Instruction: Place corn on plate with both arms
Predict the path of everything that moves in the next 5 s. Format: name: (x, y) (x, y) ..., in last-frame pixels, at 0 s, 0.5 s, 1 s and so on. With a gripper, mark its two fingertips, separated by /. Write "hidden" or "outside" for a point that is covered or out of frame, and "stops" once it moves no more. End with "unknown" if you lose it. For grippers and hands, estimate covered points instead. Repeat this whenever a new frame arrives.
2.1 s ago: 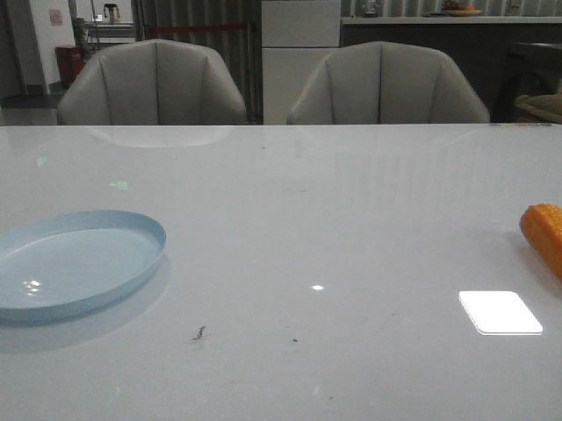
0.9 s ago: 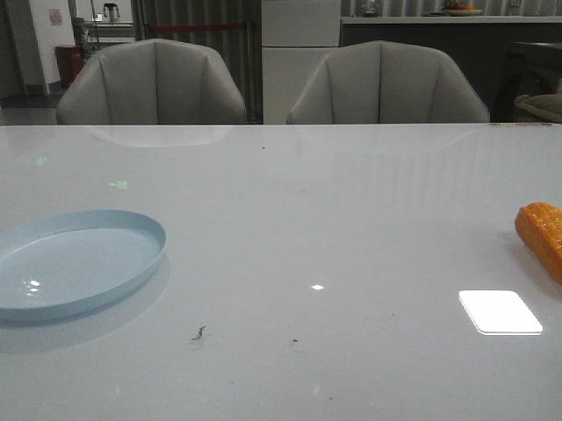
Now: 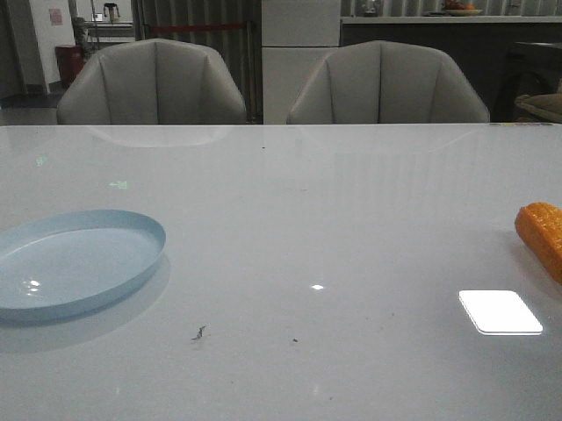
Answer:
light blue plate: (63, 264) (63, 264) (63, 264) (63, 264) (63, 264) (75, 253) (176, 197) (279, 221) (296, 255) (302, 258) (301, 261)
robot's left gripper: outside outside outside outside outside outside/(1, 261) (110, 188)/(121, 185) (204, 190)/(215, 190) (202, 230)/(232, 231) (142, 59)/(171, 62) outside

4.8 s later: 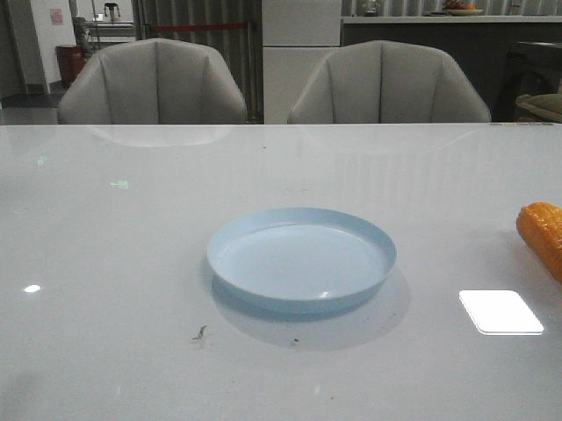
orange corn cob: (556, 245) (556, 245) (556, 245) (556, 245) (512, 199) (398, 152) (308, 215) (309, 236) (309, 248) stops
robot's right gripper: outside outside outside (551, 259)/outside (505, 212)/(552, 217) (342, 123)/(380, 122) (277, 242)/(315, 234) (249, 176)/(296, 173) outside outside outside

